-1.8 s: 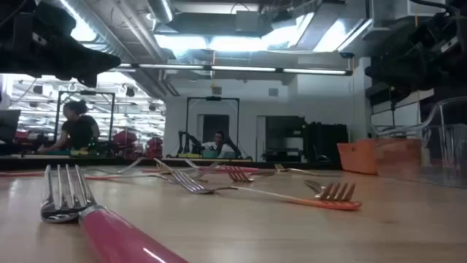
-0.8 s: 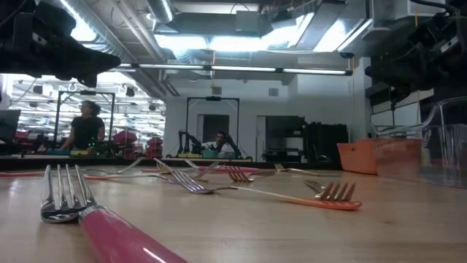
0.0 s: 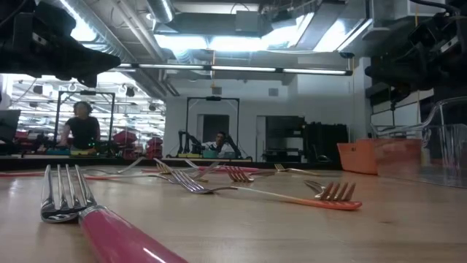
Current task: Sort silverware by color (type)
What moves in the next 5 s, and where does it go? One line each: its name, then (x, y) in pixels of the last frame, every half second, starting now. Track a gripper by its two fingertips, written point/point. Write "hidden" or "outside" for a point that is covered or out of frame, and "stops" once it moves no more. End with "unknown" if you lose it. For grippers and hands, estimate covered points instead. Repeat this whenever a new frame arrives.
robot's right gripper: (364, 76)/(364, 76) (364, 70)/(361, 74) (364, 65)/(357, 77) (365, 19)/(360, 35) (339, 35)/(344, 45) (305, 66)/(314, 72) (290, 130)/(300, 133) (285, 160)/(295, 161) (286, 172)/(296, 172) (289, 173)/(293, 173) (290, 172)/(290, 172)

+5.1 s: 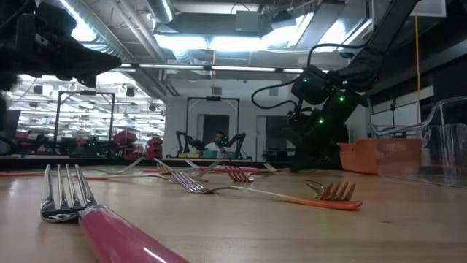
gold fork: (290, 170) (296, 125) (304, 82) (327, 50) (363, 45) (400, 54) (418, 75) (430, 99) (433, 113) (430, 126) (426, 137)
robot's right gripper: (290, 170)/(290, 170) (281, 134)/(281, 134) (287, 74)/(287, 74) (320, 49)/(320, 49) (369, 49)/(369, 49) (409, 61)/(409, 61) (427, 77)/(427, 77) (438, 104)/(438, 104) (437, 116)/(437, 116) (439, 129)/(439, 129) (440, 138)/(440, 138)

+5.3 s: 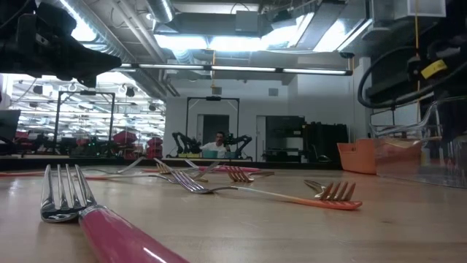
gold fork: (425, 140) (425, 141) (425, 141) (428, 162) (431, 175) stops
robot's left gripper: (121, 63)/(121, 63) (121, 63)/(121, 63) (121, 63)/(121, 63) (121, 63)/(121, 63) (121, 63)/(121, 63) (116, 17)/(116, 17) outside (161, 21)/(161, 21) (127, 83)/(127, 83) (103, 123)/(103, 122) (91, 156)/(90, 158)
robot's right gripper: (441, 140)/(441, 140) (441, 141)/(441, 141) (441, 141)/(441, 141) (441, 144)/(444, 139) (449, 144)/(451, 138) (442, 110)/(442, 104) (404, 65)/(404, 64) (378, 45)/(379, 45) (383, 43)/(381, 45) stops

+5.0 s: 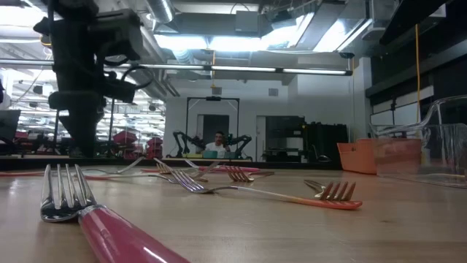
orange-handled fork: (76, 171) (76, 171) (77, 171) (78, 171) (79, 171) (104, 160) (170, 119) (213, 80) (213, 77) (214, 75) (216, 71)
robot's left gripper: (91, 156)/(90, 158) (87, 168)/(86, 170) (93, 166)/(92, 167) (97, 164)/(96, 166) (85, 176)/(84, 178) (111, 165)/(111, 165) (204, 101)/(205, 101) (216, 75)/(216, 75) (216, 73)/(217, 72) (217, 71)/(217, 70) (219, 66)/(220, 65)
robot's right gripper: (383, 43)/(380, 45) (383, 43)/(380, 45) (383, 43)/(380, 45) (383, 43)/(380, 45) (383, 43)/(380, 45) (377, 23)/(376, 26) (354, 11)/(358, 14) (294, 34)/(299, 38) (237, 46)/(241, 52) (219, 62)/(224, 68) (212, 66)/(217, 71)

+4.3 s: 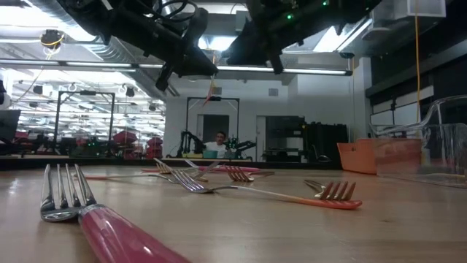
orange-handled fork: (213, 76) (215, 72) (217, 69) (218, 66) (220, 64) (220, 63) (222, 63) (267, 75) (310, 88) (344, 103) (371, 115)
robot's left gripper: (216, 72)/(217, 72) (219, 67)/(219, 66) (221, 61)/(222, 61) (222, 59)/(223, 59) (222, 59)/(222, 58) (222, 59)/(222, 58) (220, 61)/(224, 54) stops
robot's right gripper: (222, 55)/(226, 61) (214, 66)/(218, 72) (213, 65)/(218, 70) (212, 62)/(217, 67) (215, 64)/(215, 64) (215, 64)/(215, 64) (218, 68)/(218, 68) (251, 78)/(251, 78) (311, 93)/(311, 93) (344, 108)/(344, 108) (364, 116)/(364, 116)

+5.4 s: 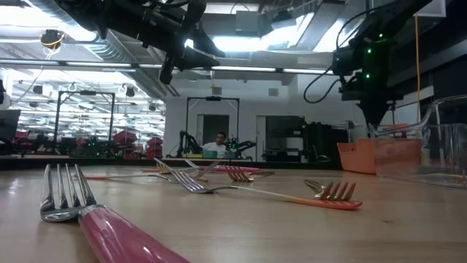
orange-handled fork: (374, 127) (374, 131) (374, 131) (376, 133) (377, 135) (378, 136) (380, 135) (381, 136) (379, 161) stops
robot's right gripper: (369, 130)/(369, 130) (372, 133)/(372, 133) (372, 133)/(372, 133) (376, 137)/(376, 137) (377, 139)/(377, 139) (376, 137)/(376, 137) (378, 135)/(378, 135) (376, 135)/(376, 135) (374, 135)/(376, 135) (373, 135)/(377, 135) (373, 131)/(377, 130)

